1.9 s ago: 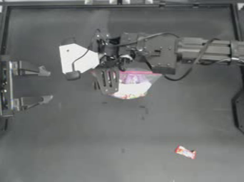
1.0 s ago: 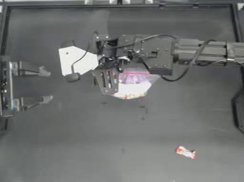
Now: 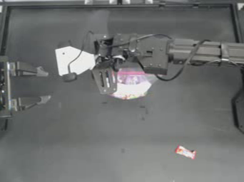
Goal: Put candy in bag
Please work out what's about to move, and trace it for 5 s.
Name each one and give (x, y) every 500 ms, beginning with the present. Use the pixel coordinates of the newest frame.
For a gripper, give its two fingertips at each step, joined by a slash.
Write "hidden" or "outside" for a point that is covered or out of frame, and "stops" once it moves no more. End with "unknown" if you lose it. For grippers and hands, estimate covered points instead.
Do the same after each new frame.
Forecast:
left gripper: (48, 75)/(50, 97) (48, 74)/(51, 96) (51, 74)/(54, 96) (61, 72)/(65, 95) (74, 67)/(79, 89) (81, 62)/(86, 83) (84, 62)/(90, 82) (88, 61)/(94, 81) (92, 61)/(98, 80) (94, 62)/(99, 79) (96, 68)/(98, 73)

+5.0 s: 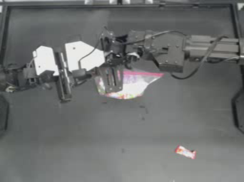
left gripper: (96, 68)/(98, 73) (97, 70)/(98, 72) (97, 71)/(98, 73) (97, 73)/(98, 75) (97, 77)/(98, 79) stops
right gripper: (93, 70)/(93, 71) (94, 69)/(94, 71) (94, 70)/(94, 71) (96, 72)/(96, 74) (101, 77)/(101, 79) (108, 76)/(108, 78) (115, 74)/(115, 76) (122, 72)/(122, 74) (131, 71)/(131, 73) (140, 72)/(140, 74) (148, 71)/(148, 73)

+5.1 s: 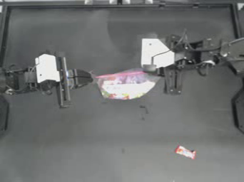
clear zip bag with pink seal: (127, 84) (127, 84) (128, 84) (131, 84) (131, 83) (130, 91) (129, 96) (127, 99) (127, 104) (127, 106) (128, 108)
left gripper: (98, 76)/(98, 78) (97, 77)/(98, 79) (97, 77)/(98, 79) (100, 76)/(100, 78) (100, 75)/(100, 77) (100, 84)/(100, 86) (99, 89)/(99, 91) (99, 93)/(99, 95) (101, 98)/(101, 100) (104, 102)/(104, 104) (107, 105)/(107, 107)
right gripper: (149, 71)/(149, 73) (155, 71)/(155, 72) (160, 70)/(160, 72) (163, 69)/(163, 71) (163, 70)/(163, 72) (162, 81)/(162, 82) (159, 87)/(159, 89) (156, 92)/(156, 94) (154, 97)/(154, 99) (152, 102)/(152, 104) (152, 105)/(152, 107)

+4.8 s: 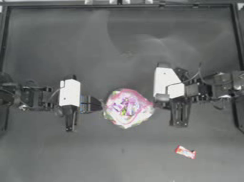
left gripper: (107, 105)/(107, 107) (108, 106)/(108, 108) (110, 108)/(110, 110) (111, 109)/(111, 110) stops
right gripper: (152, 104)/(152, 106) (151, 107)/(151, 109) (151, 108)/(151, 109) (151, 108)/(151, 110) (151, 103)/(150, 114) (162, 104)/(160, 121) (175, 106)/(172, 127) (188, 113)/(183, 136) (193, 127)/(187, 148) (189, 136)/(184, 157) (184, 141)/(179, 160)

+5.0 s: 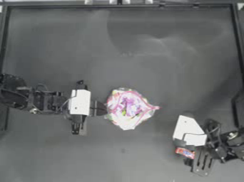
red and white wrapped candy: (186, 152) (186, 152) (186, 152) (185, 152) (182, 150) (177, 146) (162, 136) (148, 125) (137, 114) (132, 108) (133, 111)
right gripper: (184, 142)/(179, 160) (183, 143)/(179, 160) (183, 144)/(179, 160) (184, 147)/(180, 157) (182, 147)/(180, 153) (178, 143)/(176, 149) (165, 134)/(163, 140) (151, 123)/(150, 129) (140, 112)/(138, 117) (134, 103)/(133, 111) (133, 97)/(130, 112)

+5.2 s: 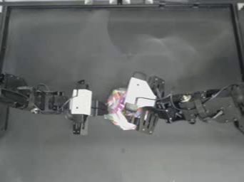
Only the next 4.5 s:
red and white wrapped candy: (133, 113) (133, 114) (132, 114) (130, 114) (128, 113) stops
left gripper: (113, 109)/(113, 111) (113, 108)/(113, 109) (112, 104)/(112, 106) (107, 103)/(107, 104) (102, 101)/(102, 103) (102, 97)/(102, 107) (104, 91)/(104, 114) (102, 84)/(102, 109) (93, 80)/(93, 105) (83, 78)/(84, 104)
right gripper: (133, 95)/(128, 113) (137, 85)/(130, 109) (144, 82)/(135, 107) (144, 82)/(136, 108) (144, 83)/(136, 108) (144, 83)/(136, 108) (144, 83)/(136, 109) (145, 83)/(138, 108) (153, 82)/(147, 107) (168, 82)/(162, 107)

